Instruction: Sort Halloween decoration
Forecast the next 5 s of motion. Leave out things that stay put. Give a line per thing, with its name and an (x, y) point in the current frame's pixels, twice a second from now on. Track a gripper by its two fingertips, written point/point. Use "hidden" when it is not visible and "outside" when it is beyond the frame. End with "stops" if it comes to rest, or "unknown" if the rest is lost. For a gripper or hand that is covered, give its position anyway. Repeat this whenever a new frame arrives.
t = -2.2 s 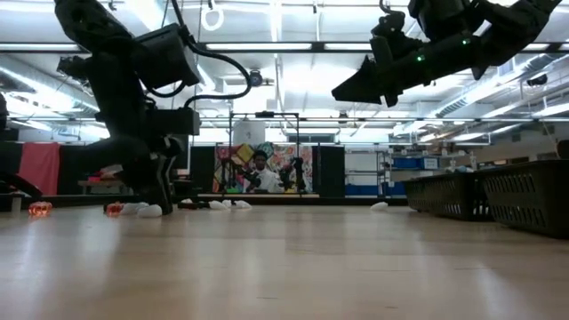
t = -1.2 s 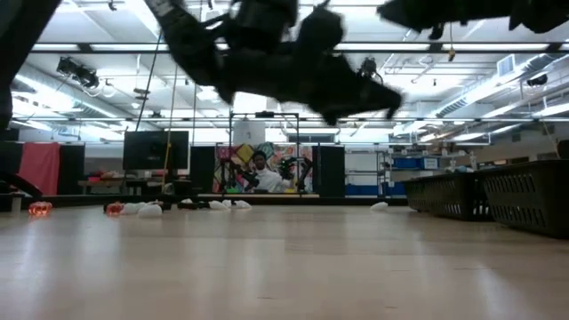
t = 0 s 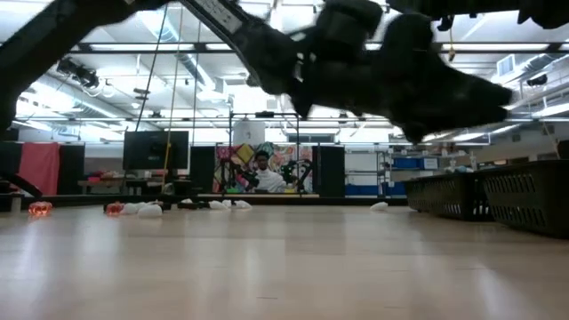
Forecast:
robot's left gripper: (509, 110)/(515, 95) (319, 132)/(317, 126) (176, 199)/(166, 195) (167, 194)/(158, 201) (175, 180)/(167, 184) (175, 211)/(168, 217) (170, 224)/(168, 227) (179, 215)/(178, 216) (247, 181)/(246, 182) (360, 138)/(361, 136) (444, 122)/(447, 120)
robot's right gripper: outside/(390, 3) outside/(389, 5) (372, 6)/(375, 11) (359, 15)/(363, 20) (359, 10)/(362, 15) (359, 7)/(362, 13) (359, 7)/(362, 13) (359, 7)/(362, 13) (359, 7)/(362, 13) (358, 16)/(362, 21) (361, 21)/(364, 25)

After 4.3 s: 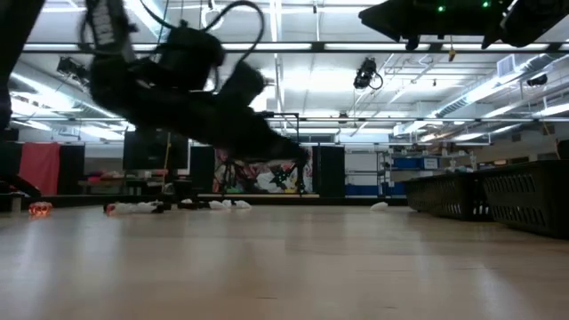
robot's left gripper: (311, 157)/(311, 156) (415, 119)/(416, 116) (477, 136)/(480, 134) (488, 156)/(499, 151) (399, 123)/(403, 122) (267, 186)/(272, 188) (208, 173)/(215, 175) (224, 188)/(231, 191) (220, 217)/(226, 219) (234, 193)/(240, 195) (245, 178)/(252, 178)
robot's right gripper: (359, 14)/(362, 19) (360, 19)/(363, 24) (367, 18)/(370, 23) (370, 18)/(373, 22) (369, 18)/(372, 23) (368, 20)/(371, 25) (368, 19)/(371, 24) (368, 15)/(371, 21) stops

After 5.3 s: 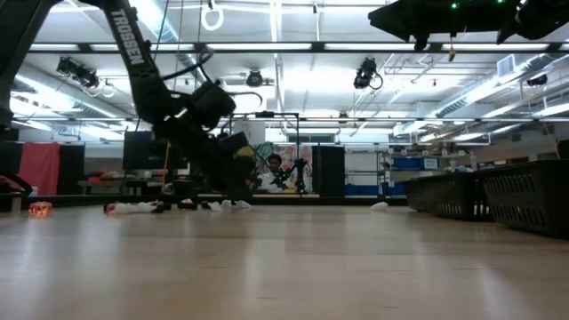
white ghost decoration: (242, 204) hidden (249, 203) (280, 184) (358, 149) (420, 136) hidden hidden hidden hidden hidden
robot's left gripper: (246, 201)/(253, 202) (240, 211)/(245, 213) (247, 207)/(249, 209) (278, 188)/(279, 188) (366, 147)/(369, 145) (446, 139)/(450, 136) (438, 131)/(449, 127) (287, 143)/(293, 142) (217, 178)/(227, 177) (206, 199)/(216, 203) (201, 207)/(210, 210)

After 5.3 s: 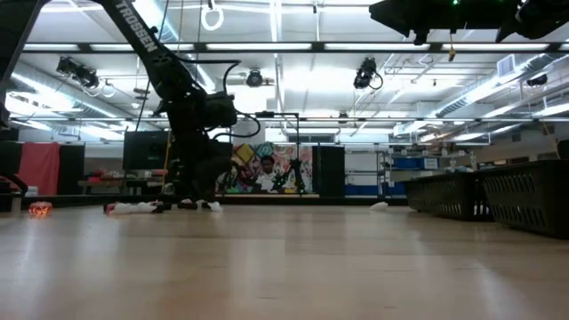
white ghost decoration: (215, 206) (215, 206) (215, 206) (215, 206) (215, 206) (206, 207) (205, 207) (204, 208) stops
robot's left gripper: (199, 207)/(207, 210) (202, 209)/(206, 211) (224, 200)/(228, 201) (234, 192)/(238, 194) (225, 208)/(230, 211) (212, 201)/(218, 199) (210, 201)/(217, 197) (228, 215)/(237, 214) (230, 224)/(233, 225) (241, 212)/(242, 213) (246, 203)/(247, 203)

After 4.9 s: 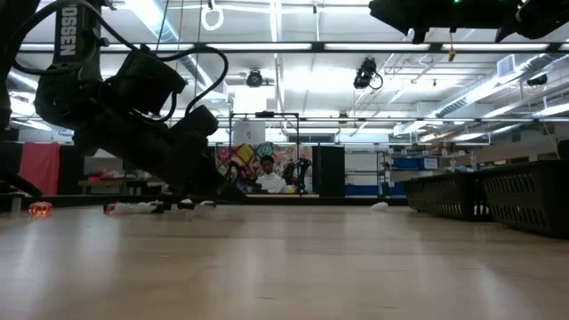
robot's left gripper: (246, 203)/(247, 203) (242, 177)/(243, 176) (224, 202)/(226, 203) (227, 227)/(228, 231) (234, 217)/(234, 217) (269, 209)/(269, 208) (256, 189)/(256, 187) (225, 208)/(226, 208) (219, 217)/(218, 222) (227, 171)/(224, 178) (207, 213)/(211, 218)

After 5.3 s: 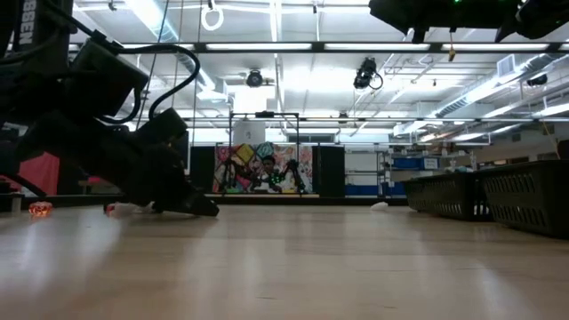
white ghost decoration: hidden hidden (220, 211) (247, 192) (296, 166) (353, 162) (410, 158) (456, 155) hidden hidden hidden
robot's left gripper: (208, 222)/(213, 225) (213, 218)/(215, 221) (217, 215)/(218, 216) (230, 197)/(230, 197) (301, 162)/(301, 162) (418, 147)/(419, 147) (446, 165)/(448, 165) (454, 146)/(457, 145) (395, 129)/(398, 129) (314, 123)/(316, 121) (249, 112)/(249, 110)
robot's right gripper: (369, 3)/(370, 9) (369, 2)/(370, 9) (369, 3)/(370, 9) (369, 3)/(370, 9) (369, 3)/(371, 9) (370, 4)/(371, 10) (373, 4)/(374, 9) (376, 2)/(377, 8) (385, 12)/(386, 16) (354, 28)/(356, 30) (294, 81)/(297, 82)

